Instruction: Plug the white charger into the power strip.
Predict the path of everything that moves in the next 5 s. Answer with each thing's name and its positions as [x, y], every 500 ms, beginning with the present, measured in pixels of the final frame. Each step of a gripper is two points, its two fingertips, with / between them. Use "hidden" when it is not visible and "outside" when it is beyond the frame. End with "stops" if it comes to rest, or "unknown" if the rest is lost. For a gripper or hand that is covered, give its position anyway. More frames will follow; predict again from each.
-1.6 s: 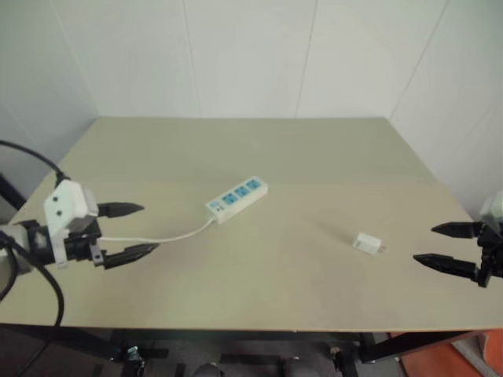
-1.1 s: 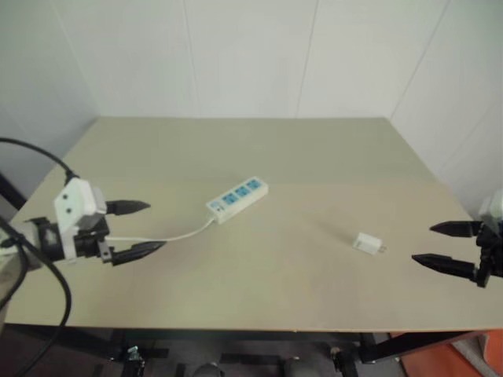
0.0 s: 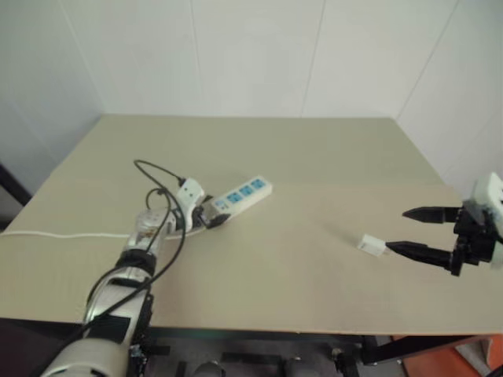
white power strip: [242, 199] [252, 209] [262, 218] [270, 245] [269, 249] [271, 250] [275, 252] [281, 256] [289, 258] [288, 259] [288, 263]
left gripper: [213, 196]/[231, 214] [222, 205]/[239, 225] [230, 214]/[248, 236] [241, 230]/[248, 259] [244, 230]/[249, 260] [243, 235]/[249, 267] [248, 235]/[253, 264] [252, 240]/[257, 269] [259, 243]/[265, 272] [258, 243]/[263, 272] [258, 246]/[263, 276]
right gripper: [402, 214]/[385, 244] [403, 215]/[385, 245] [405, 216]/[386, 247] [405, 216]/[386, 246] [406, 214]/[386, 244] [404, 212]/[385, 242] [406, 209]/[387, 238] [399, 199]/[380, 225] [371, 202]/[351, 220] [373, 223]/[357, 244] [369, 228]/[357, 250]

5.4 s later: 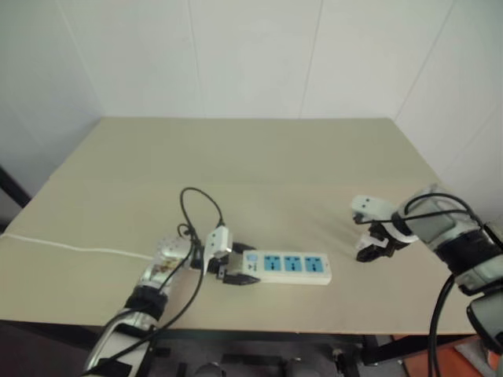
white power strip: [287, 267] [284, 269] [283, 270] [282, 271] [281, 271] stops
white charger: [372, 245] [369, 245] [353, 234] [333, 221] [299, 200] [271, 246] [259, 251] [257, 247] [253, 249] [255, 252] [260, 257]
left gripper: [257, 249]/[261, 280] [255, 252]/[259, 283] [253, 252]/[258, 283] [252, 252]/[256, 283] [251, 252]/[255, 284] [247, 253]/[251, 284] [247, 253]/[251, 284] [246, 254]/[250, 284] [246, 254]/[250, 284] [247, 254]/[251, 286] [249, 256]/[253, 288]
right gripper: [368, 232]/[356, 259] [364, 231]/[351, 257] [346, 221]/[334, 239] [324, 208]/[314, 218] [294, 185]/[284, 190] [263, 233]/[258, 246] [251, 239]/[247, 251] [249, 234]/[244, 246] [245, 236]/[241, 249] [247, 240]/[243, 253] [252, 246]/[249, 258]

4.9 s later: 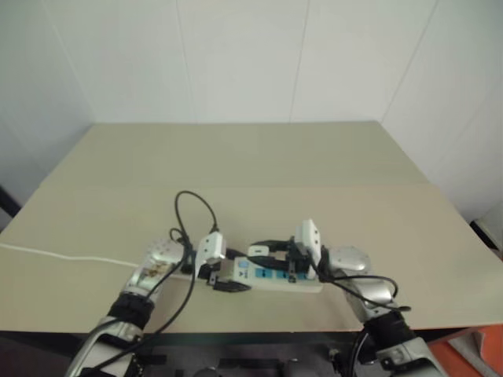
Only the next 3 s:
left gripper: [248, 256]/[252, 288] [250, 258]/[254, 289] [247, 257]/[251, 288] [246, 259]/[251, 290] [246, 259]/[250, 291] [236, 254]/[239, 288] [207, 240]/[204, 278]
right gripper: [250, 245]/[247, 258] [260, 248]/[256, 262] [256, 248]/[252, 262] [260, 250]/[254, 268] [263, 250]/[258, 277] [285, 242]/[282, 273] [337, 225]/[333, 255]

